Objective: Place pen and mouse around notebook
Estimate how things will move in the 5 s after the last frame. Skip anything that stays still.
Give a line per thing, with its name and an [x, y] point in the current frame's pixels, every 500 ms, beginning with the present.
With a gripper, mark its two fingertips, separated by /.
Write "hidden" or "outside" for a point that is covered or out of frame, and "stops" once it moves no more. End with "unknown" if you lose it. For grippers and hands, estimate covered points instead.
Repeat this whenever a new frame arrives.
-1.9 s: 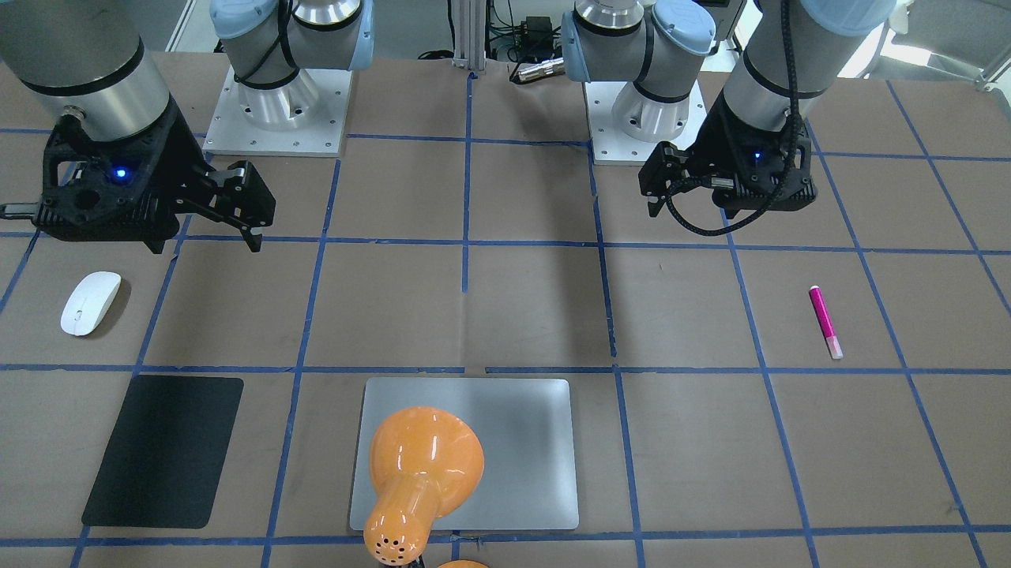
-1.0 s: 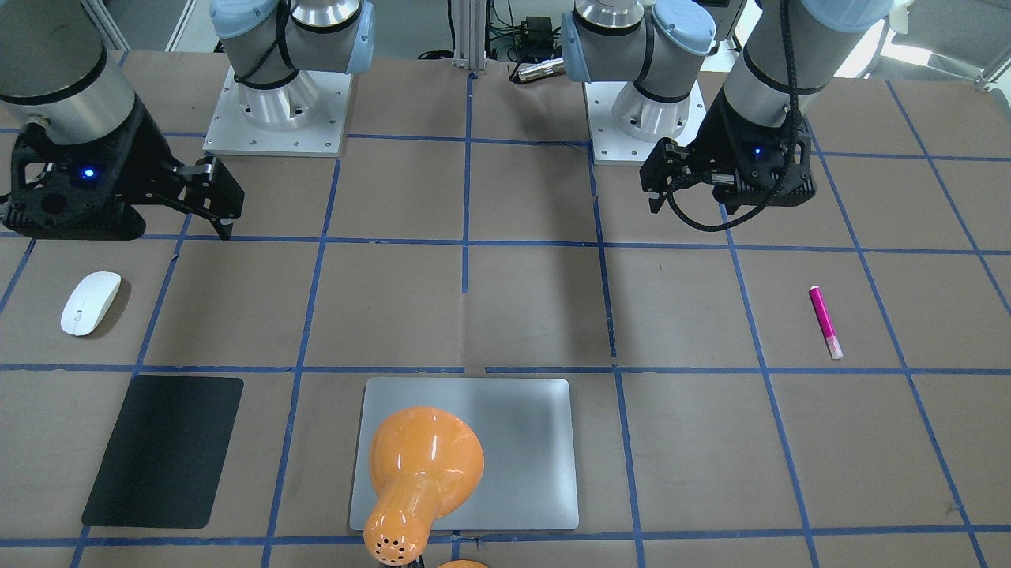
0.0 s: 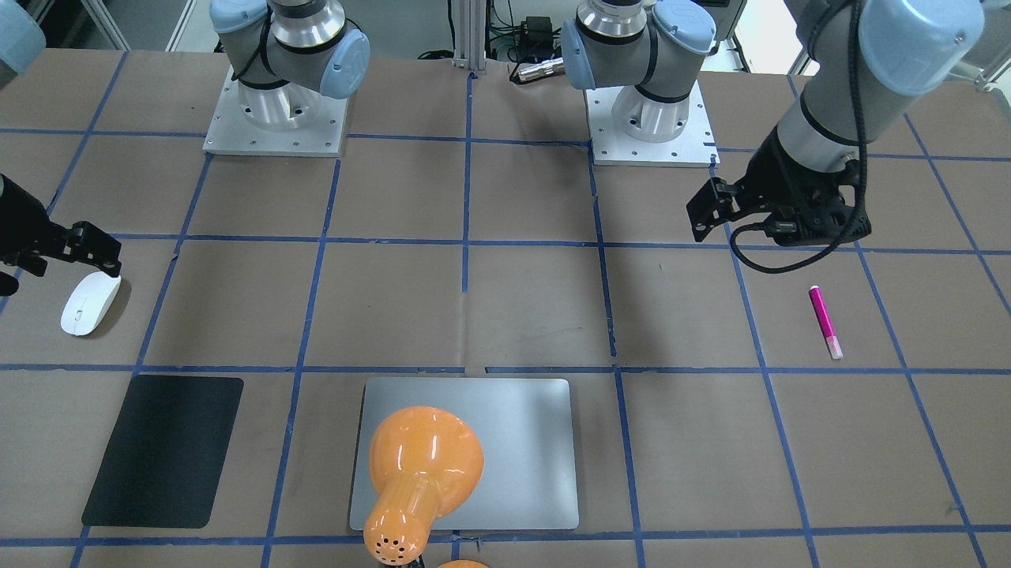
white computer mouse: [90, 303] [90, 303] [90, 303] [91, 303] [93, 303] [108, 355] [123, 408] [138, 454] [152, 459] [160, 462] [160, 462]
pink pen: [825, 322] [825, 322] [825, 322] [825, 322] [825, 322] [826, 321] [828, 321] [830, 321] [831, 322] [797, 324] [713, 326]
robot's left gripper: [782, 246]/[721, 253] [843, 277]/[787, 280] [866, 305]/[813, 305] [865, 321]/[814, 321] [856, 334]/[808, 333] [845, 337]/[807, 336] [830, 336]/[817, 336] [837, 333]/[828, 333] [859, 328]/[850, 330] [816, 339]/[807, 343] [735, 337]/[729, 343]
robot's right gripper: [118, 280]/[53, 280] [124, 299]/[63, 300] [125, 302]/[66, 304] [125, 304]/[68, 307] [122, 306]/[74, 308] [97, 316]/[57, 315] [96, 393]/[48, 394] [163, 458]/[117, 459] [182, 463]/[132, 464] [172, 452]/[99, 453] [225, 319]/[142, 318]

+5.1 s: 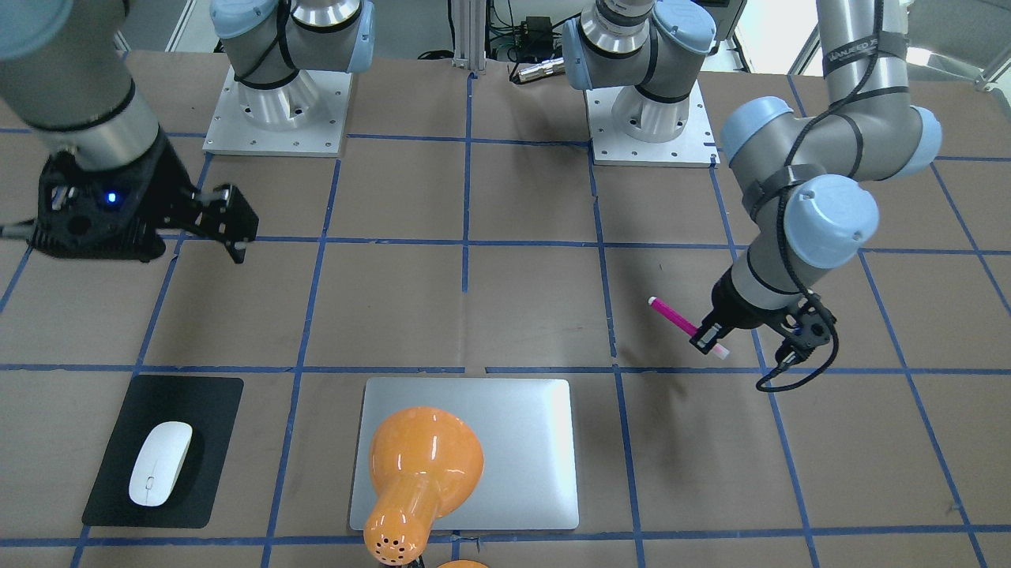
pink pen: [689, 327] [609, 324] [529, 322] [498, 323] [468, 323] [465, 323] stops
robot's left gripper: [706, 336]/[700, 343] [619, 332]/[614, 340] [549, 325]/[546, 334] [508, 323]/[505, 332] [486, 324]/[484, 333] [484, 323]/[482, 332] [477, 321]/[475, 330] [477, 315]/[472, 335] [499, 309]/[480, 353] [556, 322]/[519, 360] [656, 299]/[602, 324]
robot's right gripper: [238, 266]/[154, 265] [253, 189]/[166, 190] [258, 193]/[170, 194] [268, 200]/[181, 203] [265, 206]/[179, 209] [269, 214]/[184, 217] stops

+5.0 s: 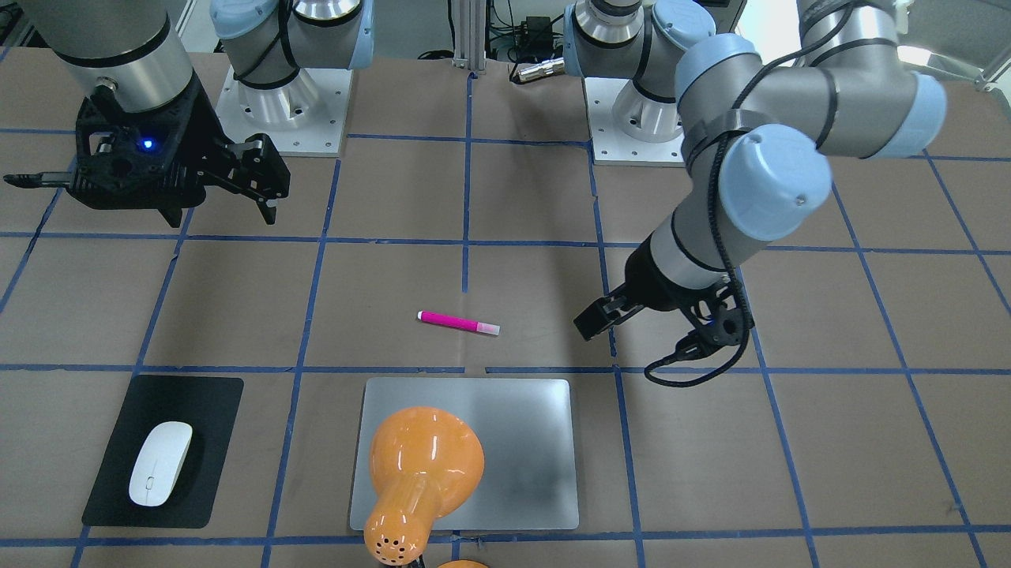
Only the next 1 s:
robot's left gripper: [656, 299]/[602, 324] [731, 275]/[661, 277] [739, 246]/[666, 241]

